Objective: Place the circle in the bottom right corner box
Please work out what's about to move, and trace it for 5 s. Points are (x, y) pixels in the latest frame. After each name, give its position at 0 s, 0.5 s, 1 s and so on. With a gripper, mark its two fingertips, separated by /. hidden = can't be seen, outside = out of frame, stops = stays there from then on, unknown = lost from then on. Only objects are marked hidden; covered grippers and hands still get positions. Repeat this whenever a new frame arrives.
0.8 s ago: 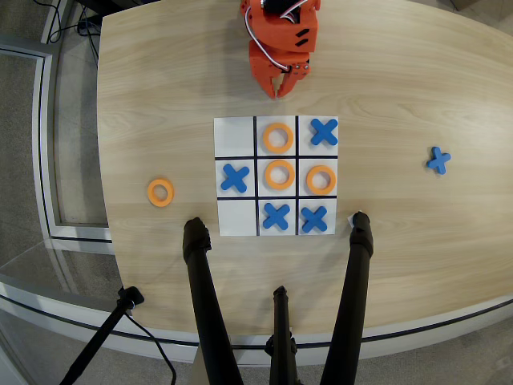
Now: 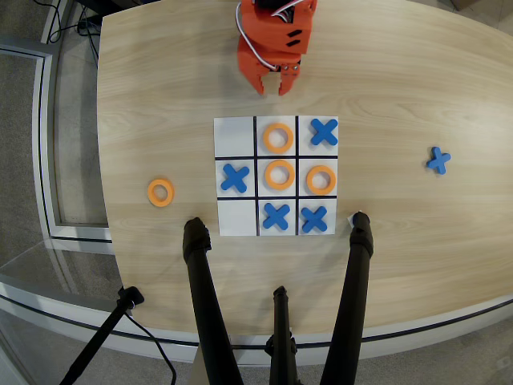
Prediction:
orange ring: (160, 192) (160, 192) hidden hidden hidden hidden hidden hidden hidden (170, 171) hidden
gripper: (264, 92)/(277, 93) (214, 135)/(241, 146) (173, 188)/(198, 204) (163, 199)/(185, 214) (160, 198)/(180, 213) (158, 186)/(178, 201) (180, 187)/(198, 203) (176, 186)/(190, 198) (176, 186)/(178, 187) (182, 170)/(185, 172) (216, 155)/(219, 157)

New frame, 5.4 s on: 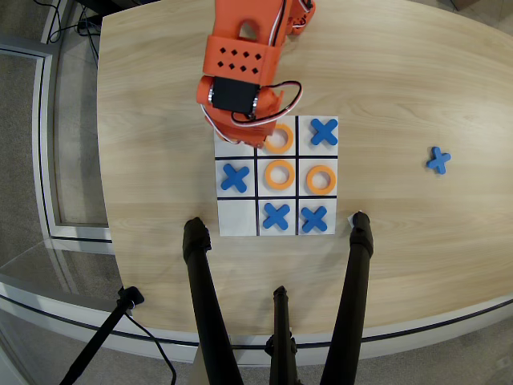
gripper: (244, 129)/(247, 130) (245, 135)/(248, 137) (244, 139)/(248, 140) (243, 143)/(252, 147) (232, 159)/(245, 165) (273, 91)/(286, 91) (269, 88)/(269, 88) (209, 53)/(209, 53) (205, 7)/(205, 7) stops

